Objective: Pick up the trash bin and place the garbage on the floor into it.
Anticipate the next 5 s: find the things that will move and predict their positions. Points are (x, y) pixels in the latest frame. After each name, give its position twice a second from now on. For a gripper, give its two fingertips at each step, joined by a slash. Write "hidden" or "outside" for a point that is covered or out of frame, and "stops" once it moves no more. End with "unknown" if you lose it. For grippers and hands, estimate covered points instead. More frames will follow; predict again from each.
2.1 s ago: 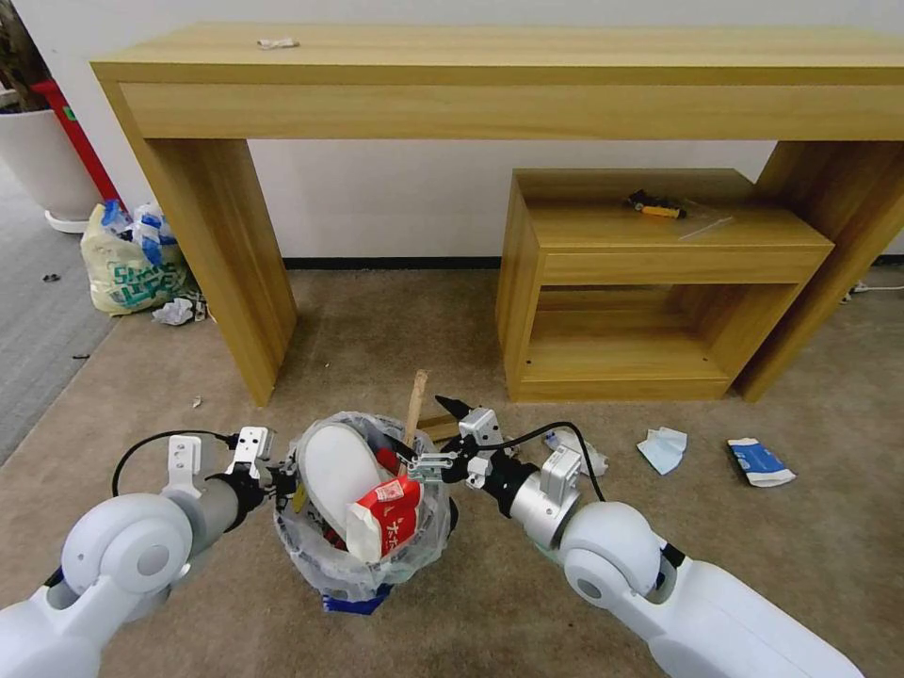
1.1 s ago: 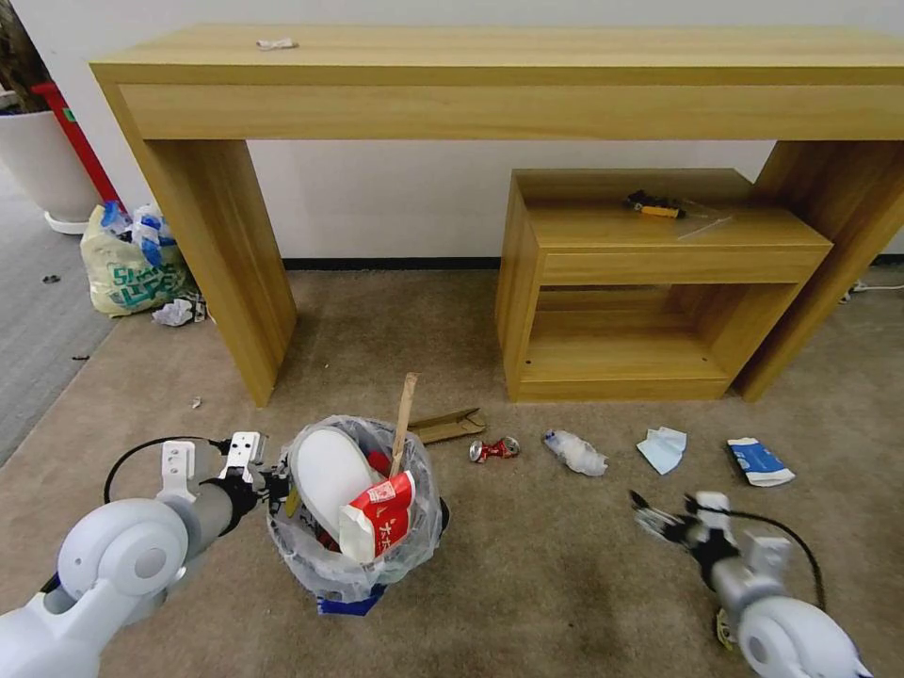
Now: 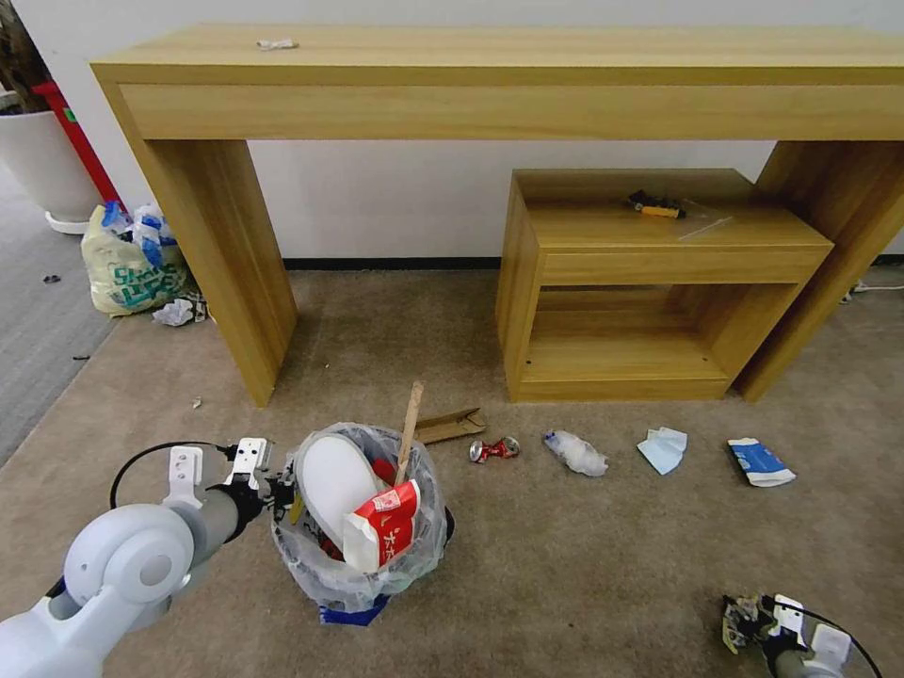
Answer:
trash bin with plastic liner: (362, 520) (360, 518) (357, 492) (354, 468) (352, 458) (352, 460) (354, 467) (351, 482) stops
yellow snack wrapper: (740, 626) (744, 631) (635, 491) (506, 379) (353, 401) (321, 446) (329, 473) (319, 492) stops
brown cardboard piece: (445, 425) (445, 425) (445, 425) (445, 425) (445, 425) (445, 425) (445, 425) (445, 425) (446, 428) (449, 445) (453, 461)
crushed red can: (494, 449) (494, 449) (494, 449) (494, 449) (494, 449) (494, 449) hidden (494, 449) (495, 453) (497, 470) (500, 488)
crushed clear plastic bottle: (575, 452) (575, 452) (575, 452) (575, 452) hidden (575, 452) (575, 452) (575, 452) hidden hidden (589, 496)
robot's left gripper: (307, 475)/(307, 475) (307, 474)/(307, 474) (305, 464)/(305, 464) (300, 425)/(300, 425) (301, 420)/(301, 420) (301, 420)/(301, 420) (303, 430)/(303, 430) (298, 444)/(298, 444) stops
robot's right gripper: (759, 612)/(729, 599) (729, 593)/(729, 593) (669, 451)/(669, 451) (449, 345)/(448, 345) (309, 391)/(309, 391) (318, 413)/(298, 423) (363, 375)/(317, 395) (456, 349)/(404, 364) (559, 383)/(506, 390) (561, 394)/(509, 399) (556, 408)/(511, 423)

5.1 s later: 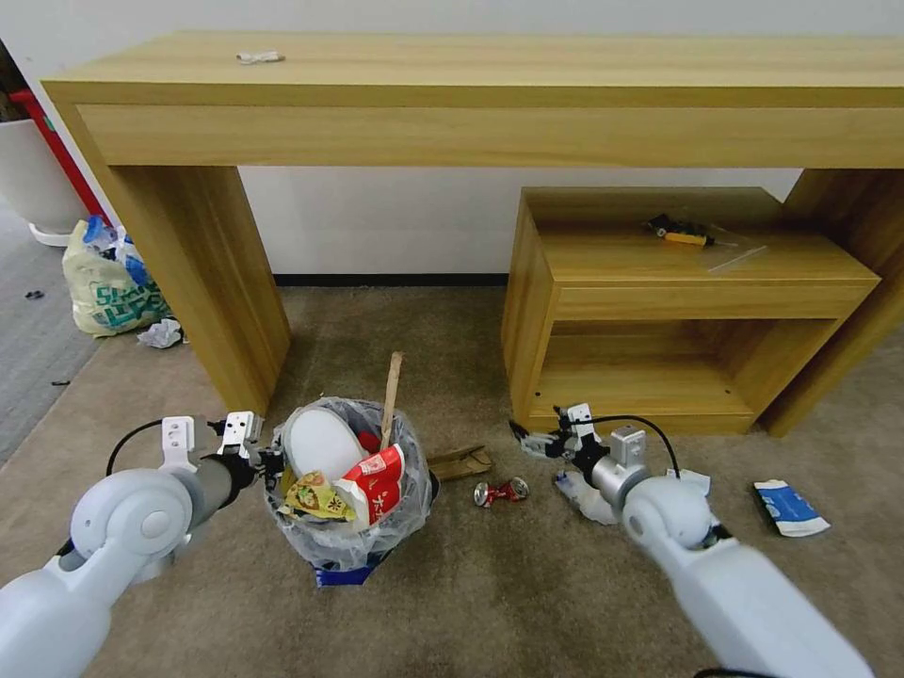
yellow snack wrapper: (318, 497) (320, 490) (323, 491) (327, 491) (327, 491) (325, 493) (323, 497) (324, 500) (329, 502) stops
brown cardboard piece: (453, 465) (451, 465) (451, 465) (451, 464) (449, 460) (453, 439) (460, 375) (437, 290) (364, 294) (327, 377) (333, 413)
robot's left gripper: (295, 449)/(295, 449) (297, 445)/(297, 445) (299, 446)/(300, 446) (301, 445)/(302, 445) (303, 445)/(303, 445) (304, 446)/(304, 446) (302, 451)/(302, 451) (298, 451)/(298, 451) (308, 454)/(308, 454) stops
robot's right gripper: (554, 417)/(514, 436) (537, 423)/(512, 455) (471, 430)/(451, 466) (470, 434)/(453, 463) (468, 452)/(461, 463) (479, 447)/(479, 447) (483, 394)/(483, 394) (460, 295)/(460, 296) (380, 333)/(380, 333) (353, 425)/(352, 425) (358, 452)/(358, 452)

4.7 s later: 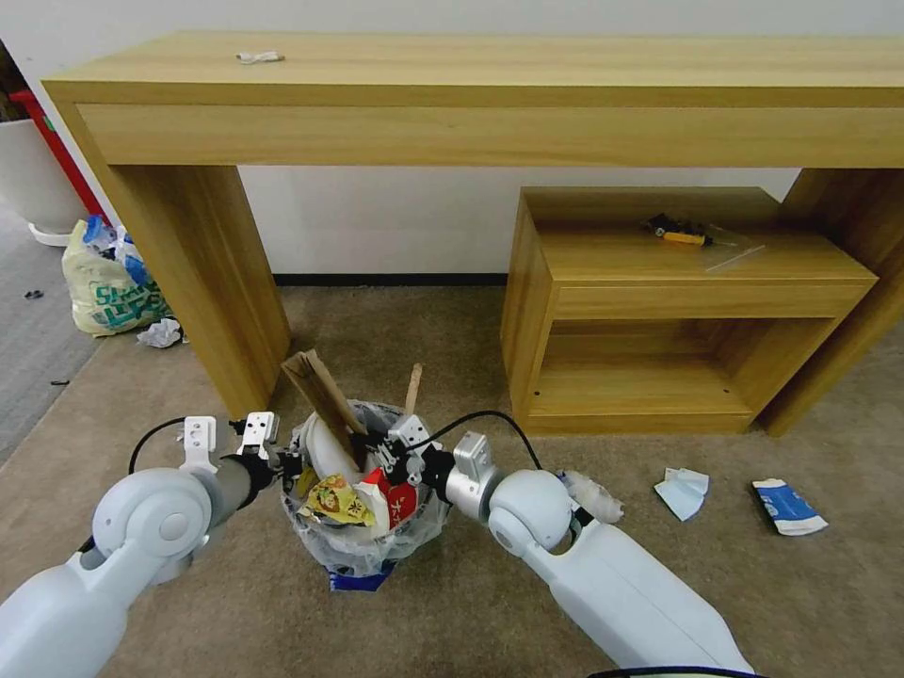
trash bin with plastic liner: (366, 493) (361, 491) (355, 486) (350, 490) (348, 493) (354, 490) (358, 488) stops
yellow snack wrapper: (338, 501) (332, 504) (326, 501) (321, 506) (319, 508) (326, 504) (329, 502) stops
brown cardboard piece: (328, 404) (336, 419) (333, 423) (325, 428) (322, 429) (331, 426) (335, 424) stops
robot's left gripper: (312, 449)/(312, 449) (311, 447)/(312, 447) (302, 445)/(302, 445) (297, 450)/(297, 450) (293, 454)/(293, 454) (302, 448)/(303, 448) stops
robot's right gripper: (359, 437)/(359, 438) (356, 463)/(355, 463) (388, 437)/(369, 456) (458, 409)/(412, 443) (548, 429)/(505, 452) (565, 466)/(543, 502) (528, 457)/(516, 498) (516, 469)/(506, 509) (519, 468)/(509, 507) (514, 474)/(499, 503) (512, 480)/(500, 502)

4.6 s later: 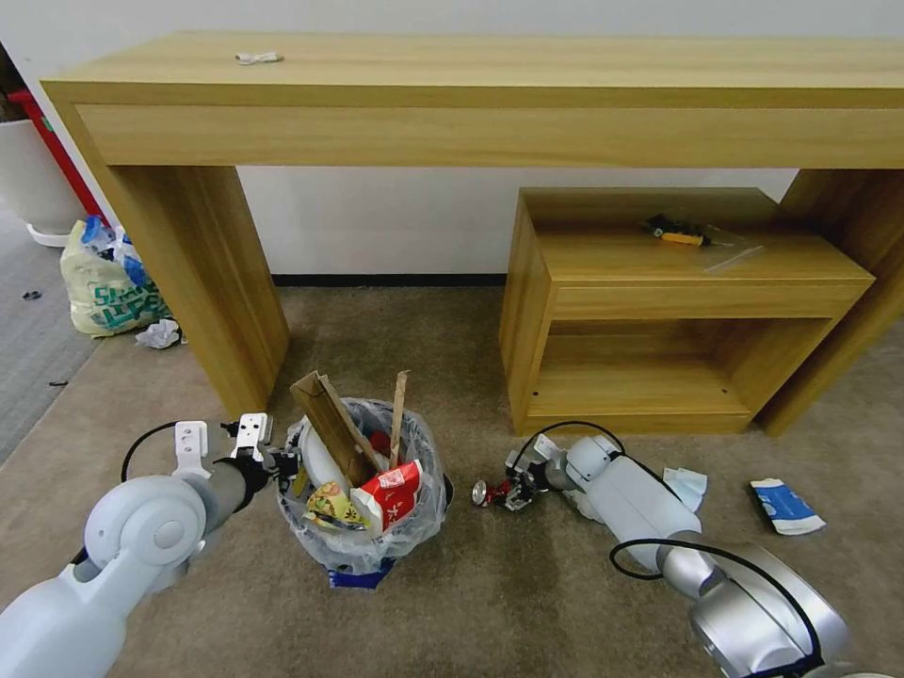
yellow snack wrapper: (335, 507) (335, 507) (338, 508) (336, 508) (336, 508) (336, 508) (338, 511) (339, 514) (338, 513) (337, 507) (350, 496)
brown cardboard piece: (338, 425) (339, 425) (340, 425) (340, 425) (340, 426) (339, 428) (342, 428) (342, 431) (342, 429) (340, 426) (356, 419)
crushed red can: (499, 493) (496, 493) (500, 480) (501, 480) (501, 480) (500, 479) (500, 479) (500, 479) (500, 470) (494, 374) (423, 362)
robot's left gripper: (309, 449)/(309, 449) (309, 449)/(309, 449) (311, 448)/(311, 448) (311, 449)/(311, 449) (311, 450)/(311, 450) (310, 451)/(311, 451) (313, 453)/(313, 453) (313, 455)/(313, 455) (313, 454)/(313, 454) (312, 448)/(312, 448) (329, 440)/(329, 440)
robot's right gripper: (513, 476)/(499, 503) (513, 480)/(501, 502) (507, 468)/(502, 475) (513, 462)/(513, 462) (536, 478)/(527, 491) (520, 473)/(496, 503) (524, 480)/(503, 502) (519, 480)/(503, 496) (518, 471)/(504, 485) (526, 377)/(508, 388) (423, 359)/(404, 380)

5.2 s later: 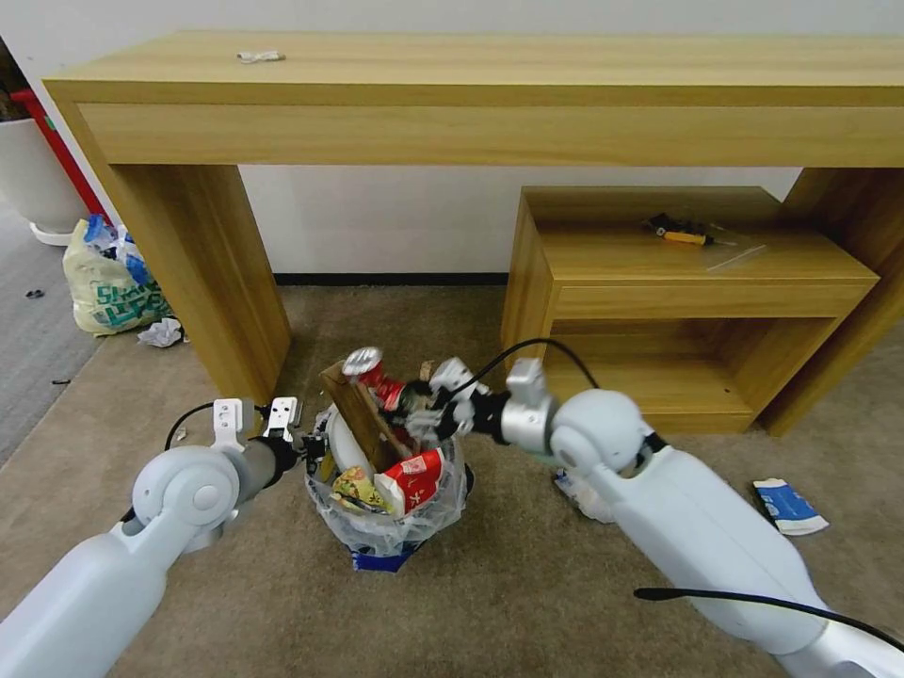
crushed red can: (377, 380) (367, 425) (372, 444) (375, 455) (380, 468) (379, 466) (379, 465) (381, 467) (384, 470) (387, 473) (390, 477)
crushed clear plastic bottle: (589, 496) hidden hidden hidden (589, 496) (589, 496) (589, 496) (587, 492) (585, 485) (582, 479) (522, 456)
robot's left gripper: (336, 436)/(337, 436) (335, 433)/(335, 433) (332, 434)/(333, 434) (329, 436)/(329, 436) (322, 441)/(323, 441) (314, 441)/(315, 441) (318, 439)/(318, 439) (325, 445)/(325, 445) stops
robot's right gripper: (396, 396)/(379, 420) (393, 432)/(381, 458) (398, 425)/(378, 461) (421, 398)/(387, 447) (448, 367)/(404, 407) (498, 342)/(447, 369) (621, 425)/(576, 445) (641, 479)/(599, 491) (612, 495)/(574, 506) (591, 485)/(574, 490) (583, 472)/(582, 472)

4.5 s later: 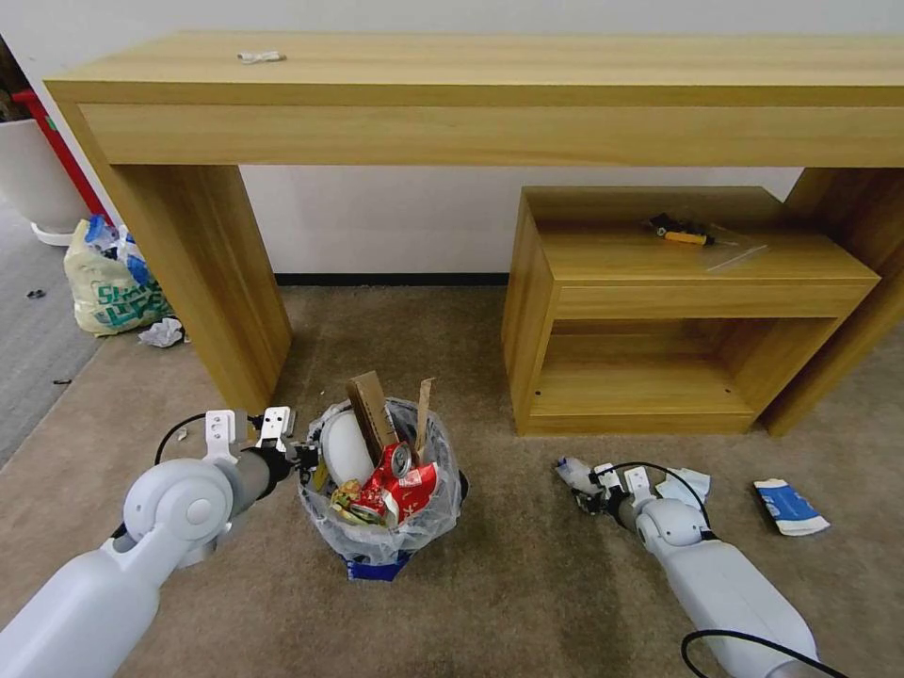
trash bin with plastic liner: (381, 484) (385, 488) (389, 491) (393, 494) (395, 493) (396, 491) (394, 489) (390, 490) (388, 497) (388, 505) (390, 510)
yellow snack wrapper: (356, 503) (359, 506) (362, 509) (364, 511) (366, 512) (367, 512) (366, 511) (362, 511) (360, 519) (361, 526) (362, 531)
brown cardboard piece: (373, 420) (378, 424) (382, 428) (387, 432) (396, 427) (399, 423) (393, 423) (387, 424) (385, 433) (387, 439) (388, 442)
crushed red can: (387, 473) (390, 477) (394, 481) (397, 484) (387, 494) (381, 499) (379, 498) (376, 501) (374, 510) (375, 518) (376, 524)
crushed clear plastic bottle: (582, 479) (522, 456) (461, 433) (401, 410) (390, 433) (387, 451) (399, 458) (400, 465) (397, 476) (399, 484) (401, 490)
robot's left gripper: (328, 445)/(328, 445) (329, 443)/(329, 443) (334, 444)/(334, 444) (341, 446)/(341, 446) (347, 442)/(348, 442) (348, 437)/(348, 437) (341, 441)/(341, 441) (336, 447)/(336, 447) (332, 455)/(333, 455) (334, 459)/(334, 459) (336, 461)/(337, 461)
robot's right gripper: (591, 485)/(574, 490) (583, 472)/(582, 472) (491, 374)/(491, 374) (394, 434)/(394, 435) (386, 462)/(386, 462) (386, 459)/(377, 468) (414, 444)/(380, 477) (441, 401)/(388, 438) (577, 369)/(518, 390) (667, 427)/(603, 441) (682, 439)/(617, 449)

